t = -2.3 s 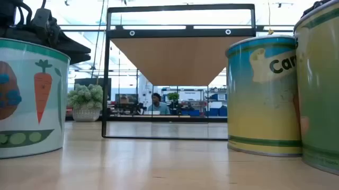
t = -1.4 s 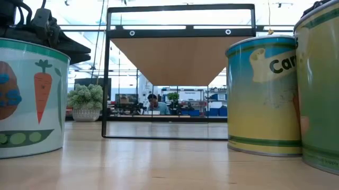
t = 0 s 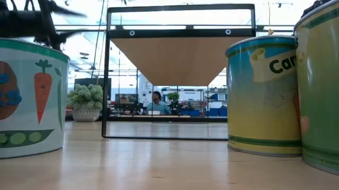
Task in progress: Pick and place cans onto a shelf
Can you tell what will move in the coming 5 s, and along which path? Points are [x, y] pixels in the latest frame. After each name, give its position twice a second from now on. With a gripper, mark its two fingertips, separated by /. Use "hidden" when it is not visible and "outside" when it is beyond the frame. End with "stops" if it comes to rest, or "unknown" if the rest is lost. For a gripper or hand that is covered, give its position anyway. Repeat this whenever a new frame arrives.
robot's left gripper: [93, 26]/[90, 14] outside [89, 2]/outside [75, 3]/outside outside [6, 11]/outside [1, 62]/outside [4, 83]/outside [18, 95]/outside [34, 105]/outside [37, 113]/[3, 118]
robot's right gripper: [268, 48]/[267, 53] outside/[273, 12] outside/[275, 1] outside outside outside outside stops

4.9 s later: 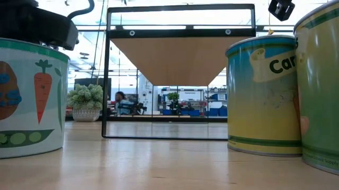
robot's left gripper: [38, 113]/[1, 118] [34, 99]/[12, 98] [84, 63]/[86, 54] [140, 52]/[145, 47] [178, 59]/[184, 56] [191, 66]/[198, 65] [190, 69]/[198, 68] [192, 60]/[200, 59] [178, 61]/[184, 61] [183, 66]/[190, 68] [168, 43]/[172, 32]
robot's right gripper: outside outside outside [240, 9]/[240, 22] [235, 19]/[236, 30] [234, 15]/[235, 26] [234, 13]/[235, 25] stops

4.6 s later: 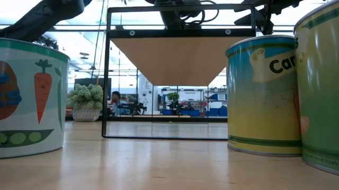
white and green mixed vegetables can: [15, 98] [15, 98] [15, 98] [15, 98] [15, 98] [15, 98] [15, 98] [17, 98] [22, 98] [28, 99] [31, 99]
robot's left gripper: [183, 66]/[191, 68] [163, 31]/[167, 13] outside outside outside outside outside outside outside outside outside
robot's right gripper: [234, 12]/[235, 24] [235, 9]/[235, 22] [238, 5]/[236, 18] [238, 5]/[236, 18] [238, 6]/[236, 19] [238, 6]/[236, 19] [238, 5]/[236, 19] [240, 7]/[238, 21] [240, 8]/[238, 21] [240, 8]/[238, 21] [239, 5]/[237, 18]

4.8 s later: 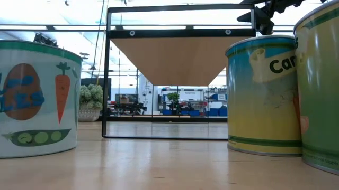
robot's left gripper: outside [138, 19]/outside [167, 59]/[174, 49] [171, 68]/[177, 64] [167, 73]/[172, 71] [170, 73]/[175, 71] [169, 73]/[175, 71] [171, 71]/[178, 69] [163, 76]/[171, 75] [165, 65]/[176, 63] [162, 55]/[167, 53]
robot's right gripper: [239, 6]/[237, 20] [237, 9]/[235, 21] [231, 21]/[232, 31] [230, 25]/[232, 34] [229, 24]/[231, 34] [228, 22]/[230, 32] [229, 22]/[231, 32] [229, 21]/[230, 31] [223, 20]/[224, 30] [220, 18]/[222, 28] [222, 15]/[223, 26]

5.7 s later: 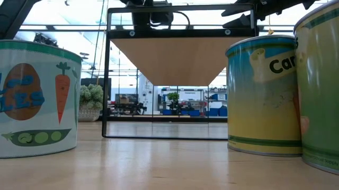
robot's left gripper: [149, 68]/[152, 73] [157, 66]/[161, 70] [154, 66]/[158, 71] [155, 67]/[159, 70] [160, 65]/[165, 68] [159, 60]/[164, 63] [153, 46]/[159, 42] [159, 29]/[160, 19] [140, 8]/outside outside [11, 33]/outside
robot's right gripper: [222, 15]/[223, 26] [221, 26]/[224, 35] [216, 64]/[220, 67] [207, 71]/[212, 73] [205, 69]/[209, 70] [209, 66]/[213, 68] [235, 34]/[234, 43] [299, 0]/[286, 21] outside/[308, 3] outside/[296, 5] outside/[291, 6]

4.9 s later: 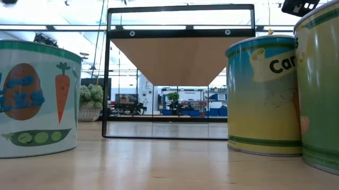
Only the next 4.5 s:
white and green mixed vegetables can: [31, 99] [31, 99] [36, 99] [43, 100] [35, 96] [34, 87] [62, 58] [101, 37] [145, 31] hidden
robot's left gripper: [16, 13]/outside [29, 80]/outside [66, 97]/[15, 76] [85, 92]/[56, 70] [84, 90]/[66, 72] [65, 77]/[35, 49] [70, 51]/[60, 36] [115, 29]/[114, 20] [158, 33]/[162, 25] [190, 47]/[196, 40]
robot's right gripper: outside/[291, 6] outside/[300, 2] outside/[301, 3] outside/[301, 5] outside/[301, 5] outside/[301, 5] outside/[278, 17] [252, 33]/[253, 43] [236, 57]/[240, 62] [232, 57]/[236, 62]

